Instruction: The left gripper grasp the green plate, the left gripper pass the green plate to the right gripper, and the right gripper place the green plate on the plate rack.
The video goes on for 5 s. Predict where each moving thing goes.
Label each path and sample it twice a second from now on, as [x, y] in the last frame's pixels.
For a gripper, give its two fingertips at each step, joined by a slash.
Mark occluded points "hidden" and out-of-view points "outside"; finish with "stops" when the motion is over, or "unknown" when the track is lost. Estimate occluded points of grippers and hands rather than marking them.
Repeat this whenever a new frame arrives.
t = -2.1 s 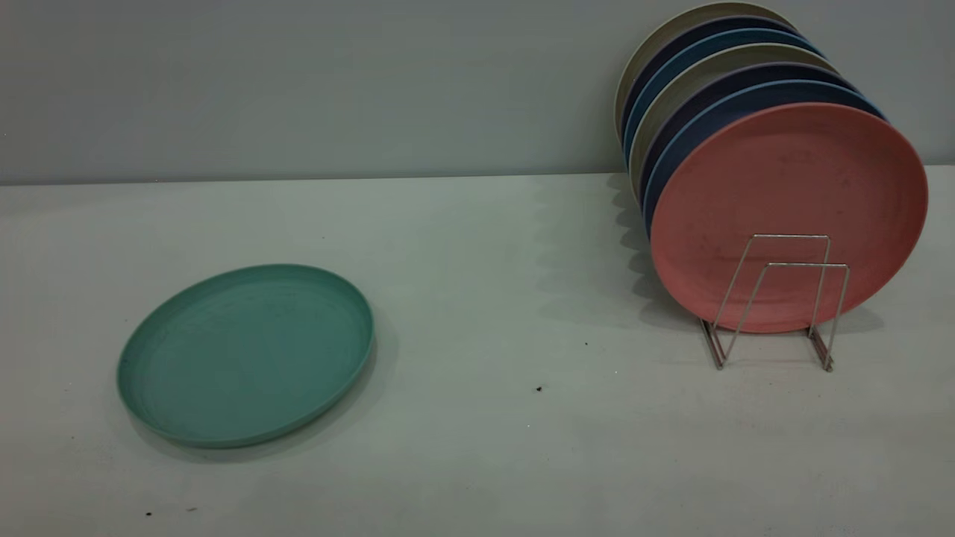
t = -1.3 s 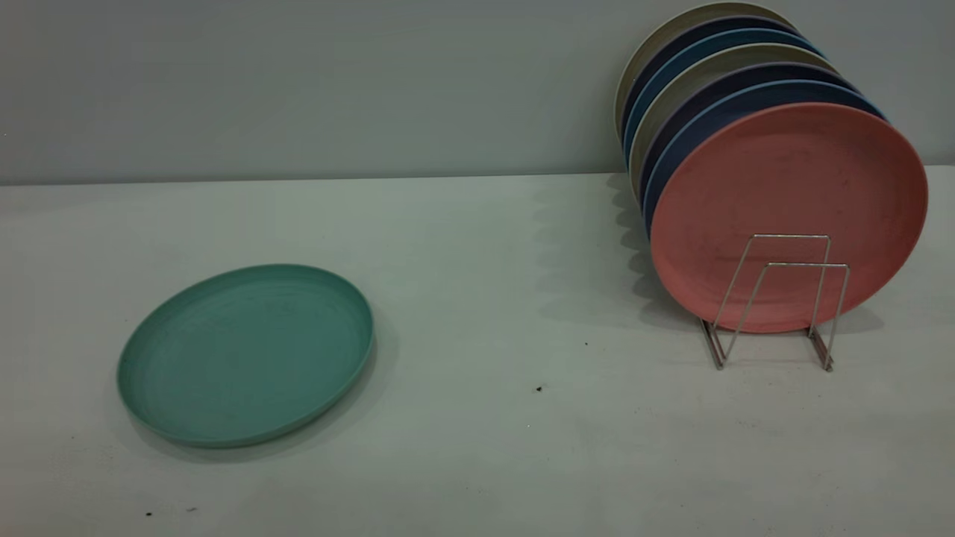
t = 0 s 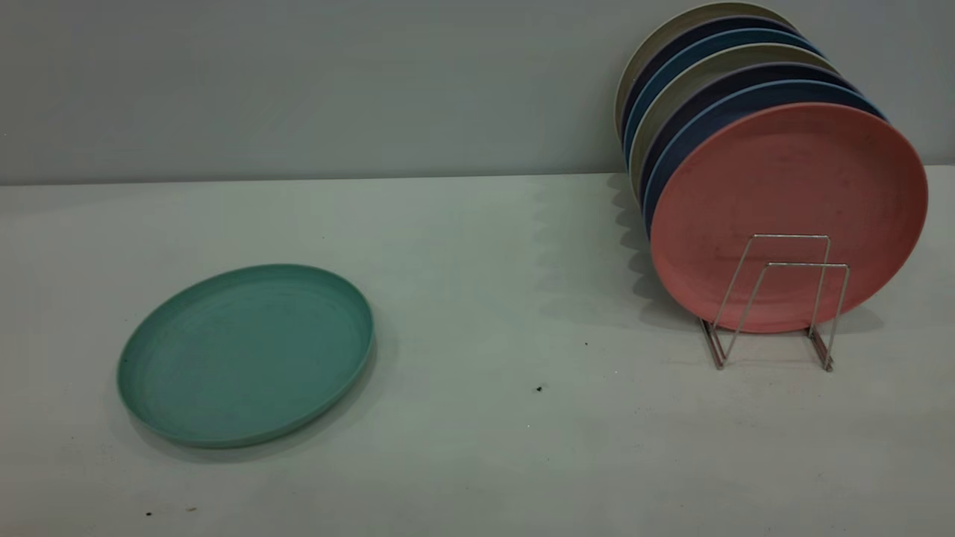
green plate: [246, 355] [246, 355] [246, 355] [247, 355] [248, 353] [249, 352] [254, 354] [259, 356] [344, 300] [432, 246] [513, 240]
robot's left gripper: outside outside [17, 265]/[71, 240] [108, 318]/[151, 289] [102, 393]/[139, 362] [119, 397]/[155, 367] [135, 399]/[161, 376] [141, 386]/[142, 385] [178, 269]/[180, 268] [312, 248]/[313, 247] [371, 234]/[372, 233]
robot's right gripper: outside outside outside outside outside outside outside outside outside [805, 166]/[836, 177] [739, 246]/[763, 258]

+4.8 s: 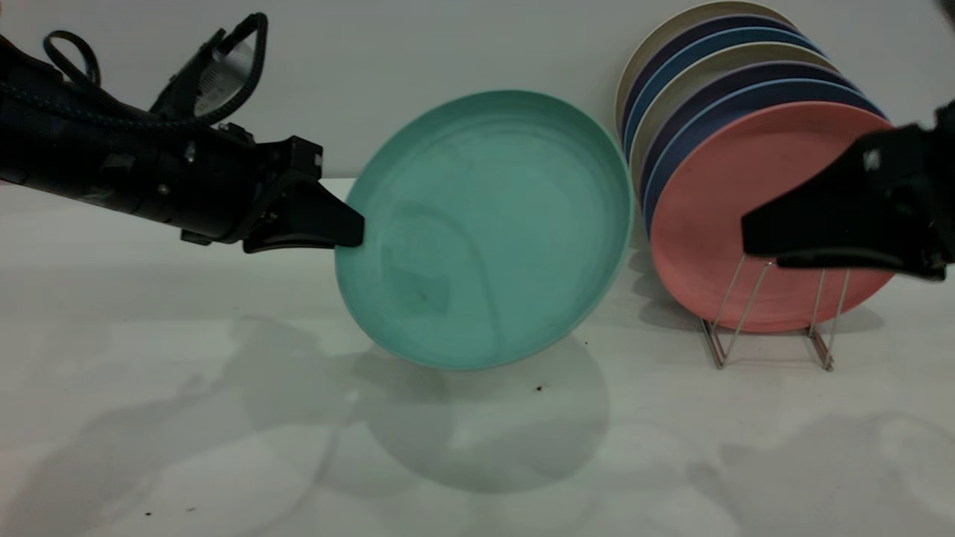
green plate: [483, 230] [558, 256] [625, 274] [635, 275] [645, 276] [643, 275] [646, 285] [742, 283] [833, 276] [882, 236] [889, 162]
robot's left gripper: [356, 231]/[357, 231] [418, 248]/[419, 247] [472, 261]/[473, 261] [481, 255]/[483, 255] [488, 250]/[505, 244] [427, 253]/[462, 229] [287, 237]/[310, 206] [185, 296]/[229, 270] [181, 294]/[226, 270] stops
robot's right gripper: [752, 232]/[778, 244] [732, 215]/[757, 227] [733, 216]/[757, 228] [751, 228]/[758, 231] [765, 239]/[768, 240] [764, 238]/[767, 239] [764, 241]/[767, 241] [799, 267]/[800, 264] [879, 127]/[880, 123] [920, 115]/[920, 110] [942, 36]/[942, 32]

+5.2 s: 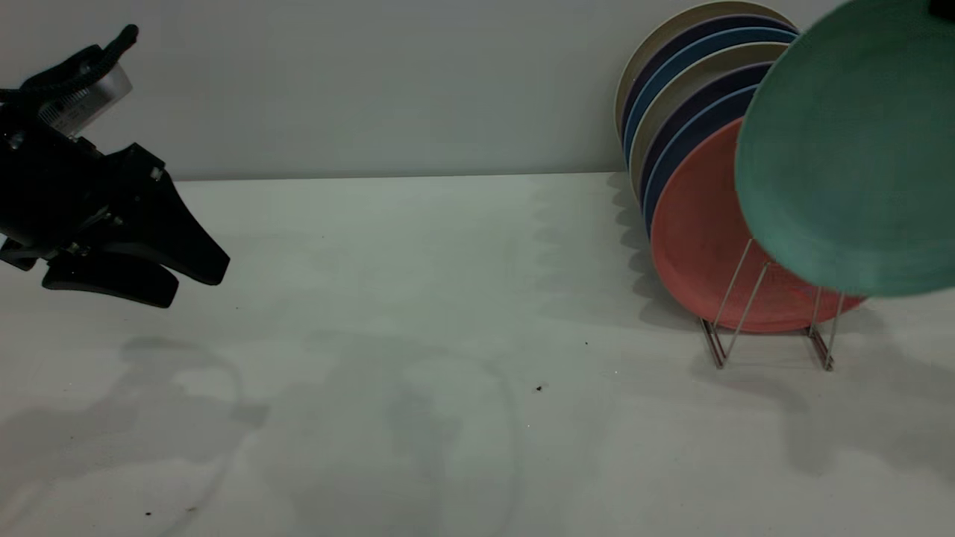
green plate: [891, 139] [852, 114] [845, 119] [834, 144] [822, 163] [790, 190] [786, 202] [814, 249] [806, 245] stops
robot's left gripper: [174, 289]/[221, 267] [174, 289]/[221, 267] [174, 289]/[221, 267] [174, 289]/[221, 267] [174, 289]/[221, 267] [174, 289]/[221, 267] [175, 289]/[220, 267] [176, 290]/[221, 268] [164, 296]/[210, 277] [64, 296]/[124, 287] outside
robot's right gripper: [943, 11]/[942, 6] outside outside [864, 37]/[864, 32] [858, 48]/[858, 36] [831, 91]/[831, 74] [828, 94]/[828, 76] [829, 93]/[829, 72] [778, 89]/[796, 87] [908, 88]/[932, 95] outside

